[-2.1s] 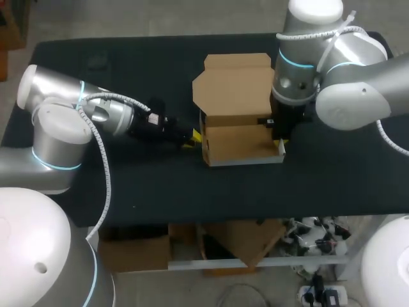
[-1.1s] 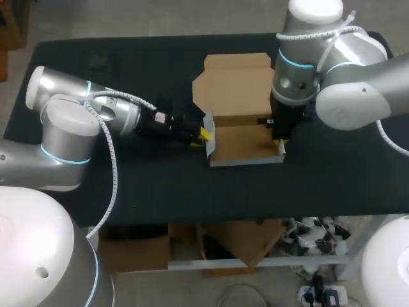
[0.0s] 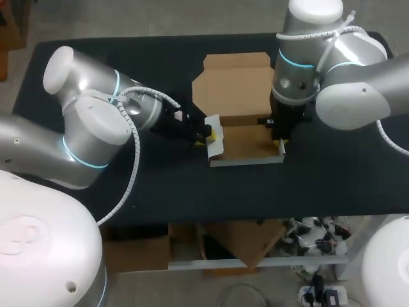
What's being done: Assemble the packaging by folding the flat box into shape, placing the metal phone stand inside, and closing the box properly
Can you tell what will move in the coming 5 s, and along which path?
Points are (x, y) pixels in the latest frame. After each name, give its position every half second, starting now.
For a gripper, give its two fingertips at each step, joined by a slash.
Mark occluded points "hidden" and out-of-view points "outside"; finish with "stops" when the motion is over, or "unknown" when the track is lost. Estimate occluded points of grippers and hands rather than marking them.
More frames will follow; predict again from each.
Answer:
left gripper: (204, 144)/(216, 138) (205, 143)/(216, 139) (206, 144)/(216, 140) (206, 144)/(214, 141) (206, 145)/(213, 142) (207, 145)/(212, 143) (207, 146)/(212, 144) (208, 146)/(212, 145) (207, 146)/(211, 146) (205, 146)/(209, 146) (202, 146)/(207, 146)
right gripper: (278, 146)/(283, 145) (278, 146)/(283, 145) (278, 146)/(283, 145) (278, 146)/(283, 145) (278, 146)/(283, 145) (278, 146)/(283, 145) (278, 146)/(283, 145) (278, 146)/(283, 145) (272, 144)/(284, 143) (272, 142)/(289, 140) (275, 139)/(296, 135)

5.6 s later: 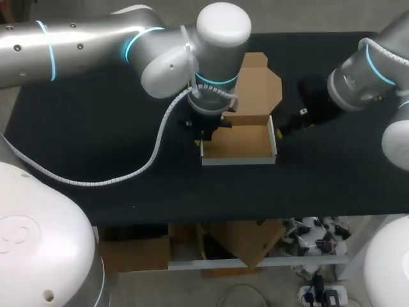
left gripper: (199, 146)/(204, 146) (198, 146)/(202, 146) (197, 146)/(202, 146) (195, 146)/(200, 146) (191, 146)/(197, 146) (191, 145)/(197, 146) (191, 146)/(197, 147) (192, 146)/(197, 147) (189, 146)/(202, 145) (181, 143)/(207, 143) (171, 141)/(199, 145)
right gripper: (279, 136)/(305, 129) (298, 145)/(314, 126) (307, 149)/(318, 127) (318, 154)/(326, 132) (325, 157)/(330, 134) stops

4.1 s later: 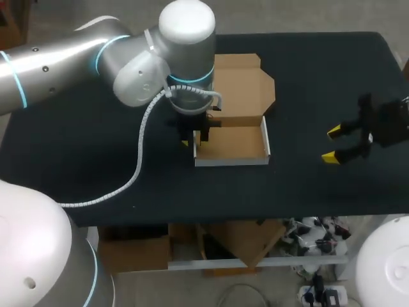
left gripper: (188, 146)/(203, 145) (179, 143)/(208, 142) (169, 140)/(196, 146) (158, 138)/(179, 151) (144, 138)/(164, 155) (127, 140)/(153, 152) (113, 142)/(146, 145) (101, 142)/(140, 140) (95, 140)/(137, 136) stops
right gripper: (322, 158)/(327, 135) (322, 157)/(328, 135) (324, 156)/(330, 134) (327, 154)/(334, 132) (334, 153)/(342, 132) (348, 151)/(361, 133) (367, 142)/(384, 130) (383, 134)/(401, 128) (391, 129)/(408, 127) (392, 130)/(408, 129) (388, 130)/(408, 128)

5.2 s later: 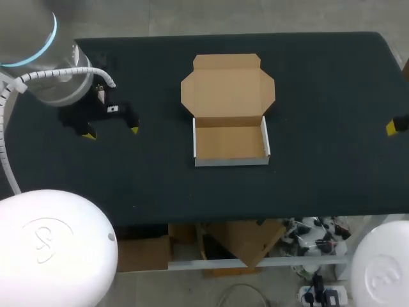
left gripper: (95, 139)/(135, 134) (96, 140)/(136, 134) (99, 134)/(136, 128) (101, 128)/(136, 122) (100, 126)/(134, 120) (98, 126)/(131, 120) (96, 125)/(128, 120) (95, 123)/(127, 118) (95, 120)/(127, 115) (90, 115)/(122, 111) (89, 107)/(120, 104)

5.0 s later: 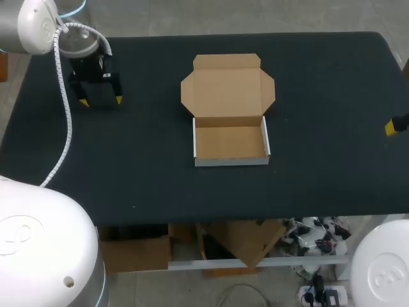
left gripper: (89, 107)/(120, 104) (86, 102)/(116, 99) (84, 97)/(113, 95) (82, 93)/(111, 92) (81, 91)/(111, 90) (82, 90)/(111, 89) (83, 86)/(111, 85) (83, 83)/(112, 82) (83, 82)/(112, 80) (84, 80)/(113, 79) (84, 78)/(113, 77)

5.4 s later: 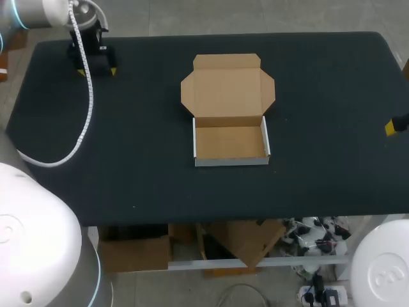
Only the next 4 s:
left gripper: (85, 76)/(114, 75) (86, 74)/(114, 74) (86, 72)/(114, 71) (86, 71)/(114, 69) (86, 69)/(114, 68) (87, 68)/(114, 67) (88, 68)/(112, 65) stops

